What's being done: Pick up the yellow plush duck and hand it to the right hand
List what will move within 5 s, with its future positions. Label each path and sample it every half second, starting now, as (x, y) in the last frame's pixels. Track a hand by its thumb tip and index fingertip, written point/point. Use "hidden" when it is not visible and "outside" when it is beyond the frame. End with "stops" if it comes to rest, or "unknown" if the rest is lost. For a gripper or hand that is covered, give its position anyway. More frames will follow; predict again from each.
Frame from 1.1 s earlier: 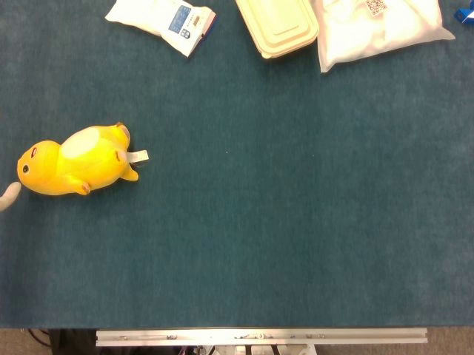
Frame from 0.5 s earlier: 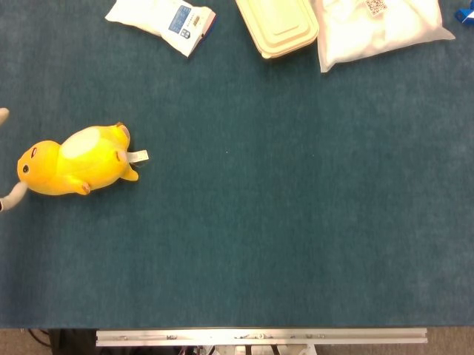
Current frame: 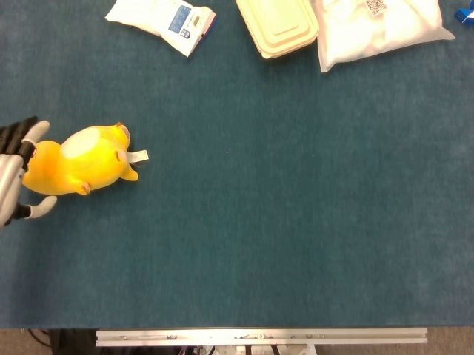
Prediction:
yellow plush duck: (78, 160) (78, 160) (79, 161) (88, 162) (122, 158) (168, 156) (191, 158) (200, 163) (204, 168) (205, 172) (224, 163)
left robot hand: (54, 198)/(47, 124) (63, 200)/(56, 132) (71, 199)/(63, 136) (82, 191)/(76, 143) (109, 184)/(107, 136) (150, 184)/(154, 130) (171, 186)/(176, 129) (178, 190)/(183, 134) (184, 192)/(189, 136) (187, 192)/(191, 137) (171, 184)/(171, 106)
right robot hand: outside outside outside outside outside (350, 183)/(328, 99) (295, 186)/(264, 108) (257, 186)/(222, 109) (236, 190)/(201, 113) (236, 182)/(205, 129) (255, 179)/(225, 126)

